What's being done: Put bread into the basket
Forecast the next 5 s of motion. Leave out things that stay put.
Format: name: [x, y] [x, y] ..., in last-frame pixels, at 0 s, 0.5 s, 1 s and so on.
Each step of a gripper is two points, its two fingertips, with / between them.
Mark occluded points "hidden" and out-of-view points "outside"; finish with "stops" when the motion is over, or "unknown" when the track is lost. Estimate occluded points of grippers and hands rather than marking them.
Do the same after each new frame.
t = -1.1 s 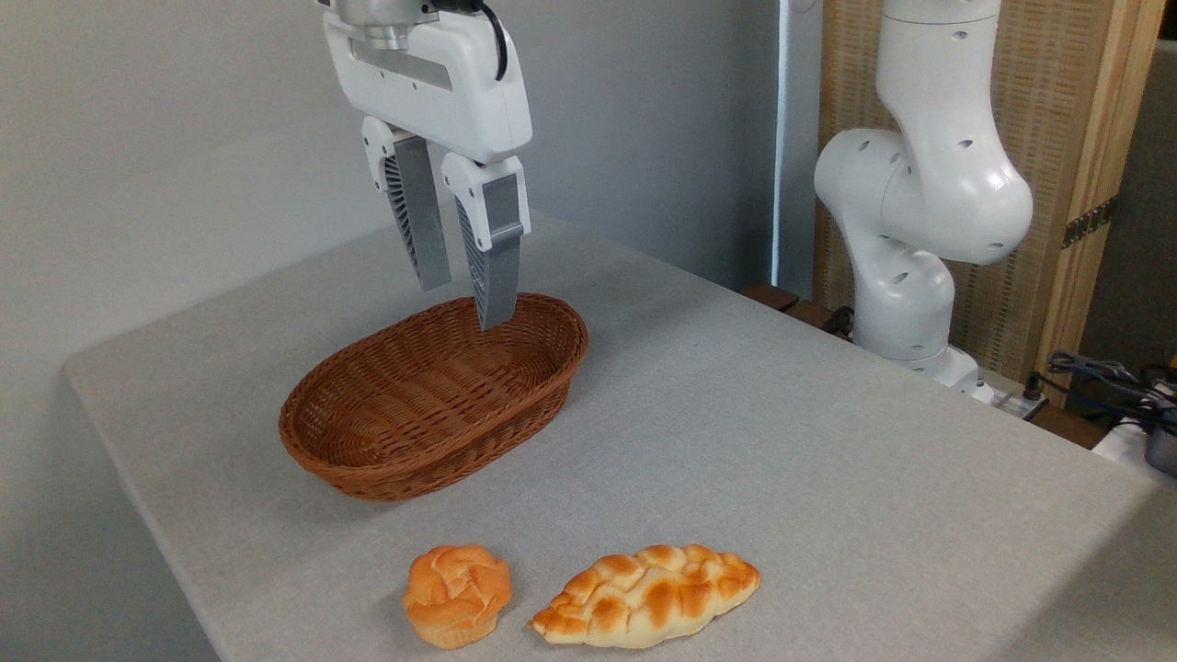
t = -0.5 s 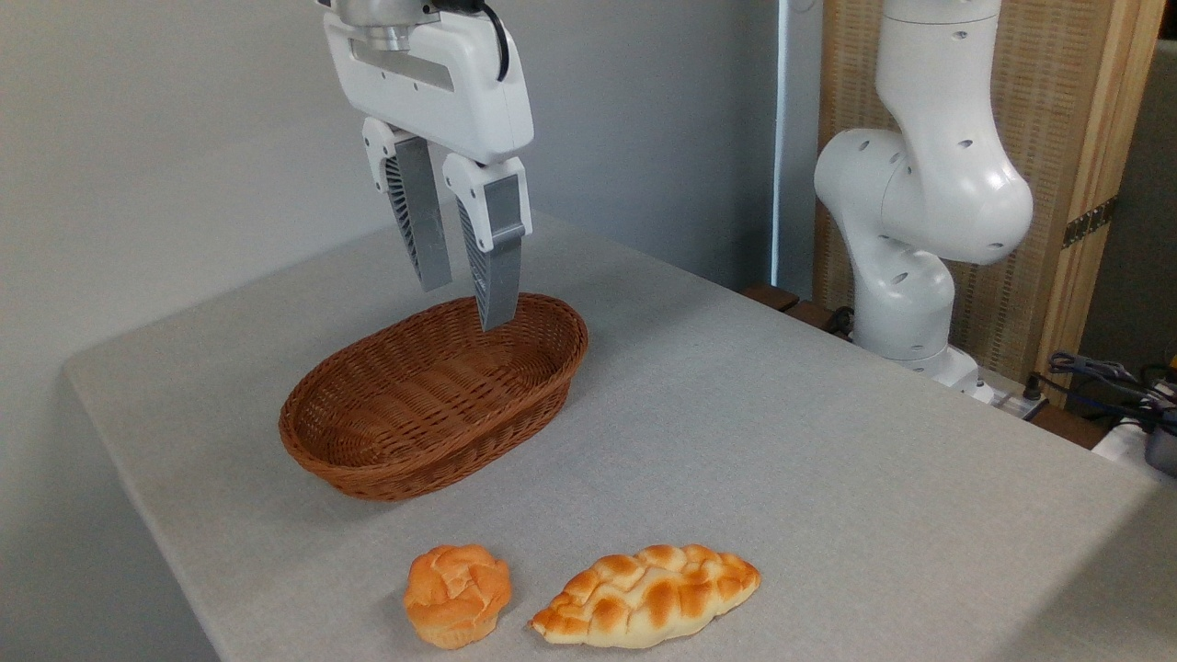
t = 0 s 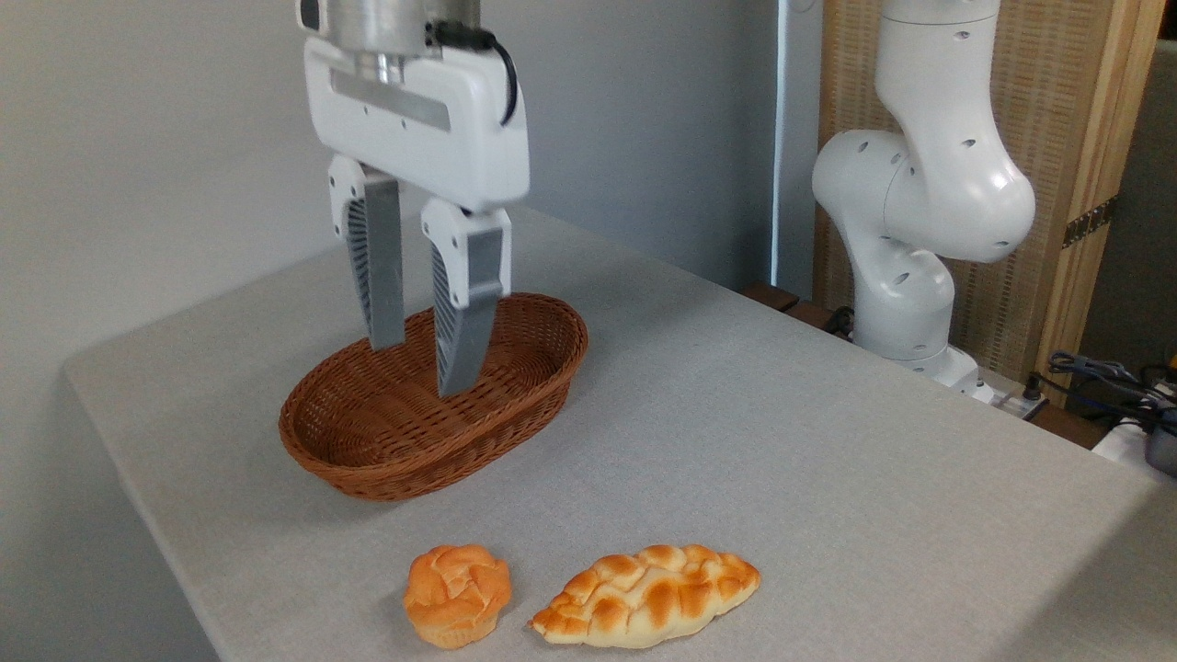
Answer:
round orange bread roll: [456, 594] [456, 594] [454, 591] [449, 587] [445, 583] [426, 576] [397, 566] [394, 518] [396, 459] [399, 401] [412, 408]
white robot gripper with gray fingers: [388, 346]/[456, 392] [405, 392]/[460, 440] [416, 438]/[466, 488] [422, 485]/[473, 534] [428, 531]/[481, 581] [416, 541]/[463, 587] [391, 525]/[430, 567] [391, 482]/[422, 519] [397, 432]/[422, 465] [403, 383]/[421, 410] [388, 353]/[406, 395]

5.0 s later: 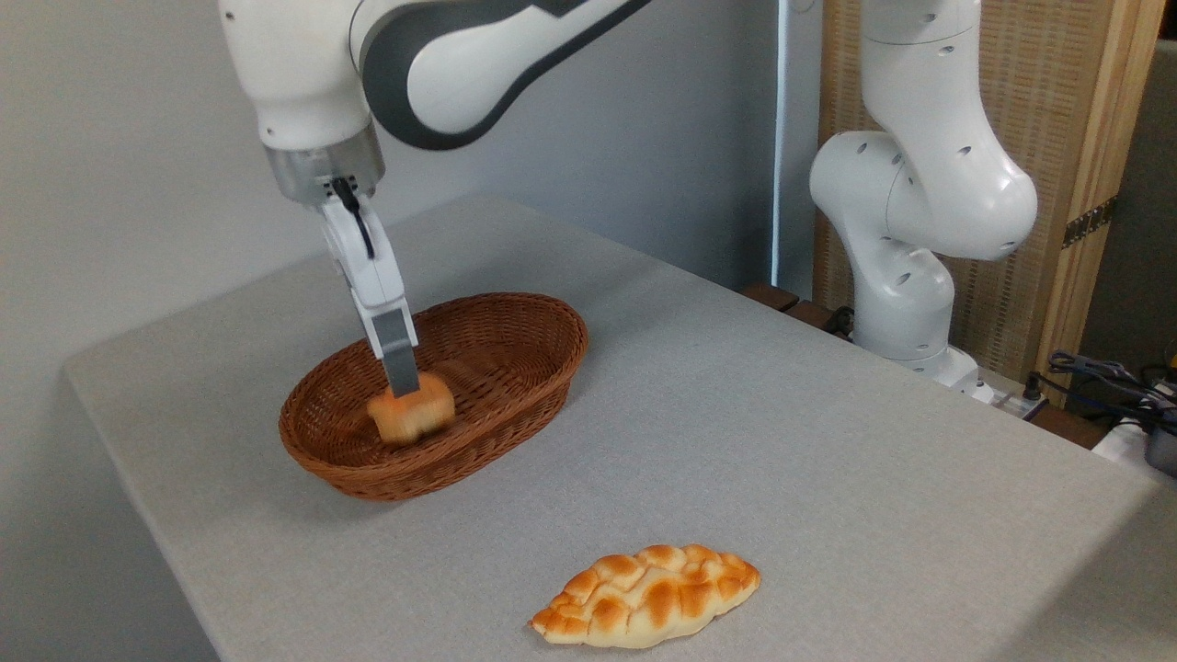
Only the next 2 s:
white robot gripper with gray fingers: [388, 353]/[406, 395] [370, 309]/[410, 355] [425, 285]/[484, 326] [414, 279]/[468, 318] [413, 279]/[468, 319]

